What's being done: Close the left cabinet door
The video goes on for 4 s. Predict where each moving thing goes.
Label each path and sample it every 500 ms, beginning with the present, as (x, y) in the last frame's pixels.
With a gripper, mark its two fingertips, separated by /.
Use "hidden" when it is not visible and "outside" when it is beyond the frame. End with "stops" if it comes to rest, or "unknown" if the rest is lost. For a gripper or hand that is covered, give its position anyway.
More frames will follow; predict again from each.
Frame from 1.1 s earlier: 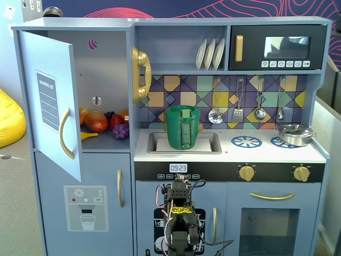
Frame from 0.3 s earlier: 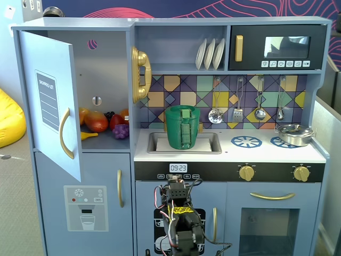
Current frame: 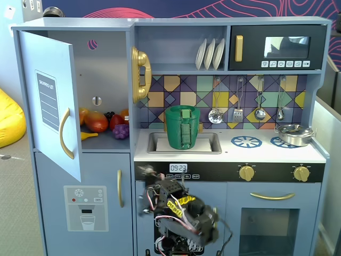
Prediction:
blue cabinet door with shopping list: (52, 101) (52, 101) (50, 101) (50, 101) (55, 100) (70, 94) (77, 90) stops
black robot gripper: (142, 208)/(140, 214) (78, 208)/(75, 215) (52, 201)/(50, 208) (43, 200)/(41, 208) (43, 182)/(42, 191) (80, 158)/(80, 168) (111, 157)/(110, 163) (149, 183)/(147, 191) (180, 199)/(180, 206)

